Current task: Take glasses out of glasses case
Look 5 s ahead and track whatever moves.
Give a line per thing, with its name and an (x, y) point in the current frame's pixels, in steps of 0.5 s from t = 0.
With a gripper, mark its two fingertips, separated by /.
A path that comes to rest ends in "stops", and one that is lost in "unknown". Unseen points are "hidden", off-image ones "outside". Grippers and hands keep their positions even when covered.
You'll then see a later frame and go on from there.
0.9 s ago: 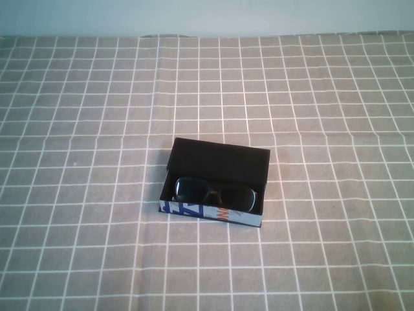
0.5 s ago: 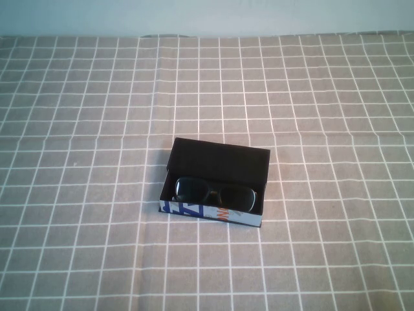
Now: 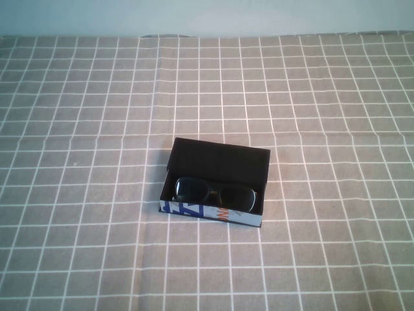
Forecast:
black sunglasses: (215, 196) (215, 196) (215, 196) (215, 197) (216, 202) (217, 203) (217, 203) (218, 201) (218, 199) (223, 187) (282, 176)
black glasses case with printed front: (216, 181) (216, 181) (216, 181) (216, 182) (218, 188) (218, 190) (218, 189) (217, 188) (217, 186) (222, 183) (222, 177)
robot's right gripper: outside outside outside (373, 203)/(373, 203) (236, 196)/(237, 193) (217, 201)/(222, 183) (218, 202)/(222, 184) (217, 200)/(222, 182) (219, 202)/(223, 188) (221, 194)/(222, 191) (260, 160)/(264, 158)

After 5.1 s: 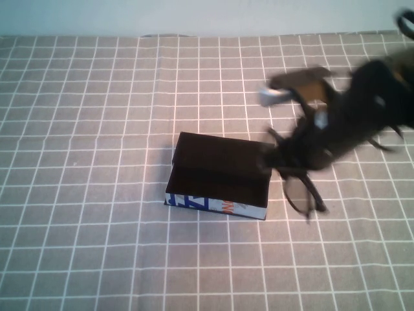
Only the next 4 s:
black sunglasses: (296, 174) (300, 195) (304, 217) (305, 222) stops
robot's right gripper: (284, 172)/(288, 170) (307, 208)/(310, 208) (304, 216)/(324, 218) (361, 215)/(363, 215) (396, 222)/(396, 222) outside outside outside outside

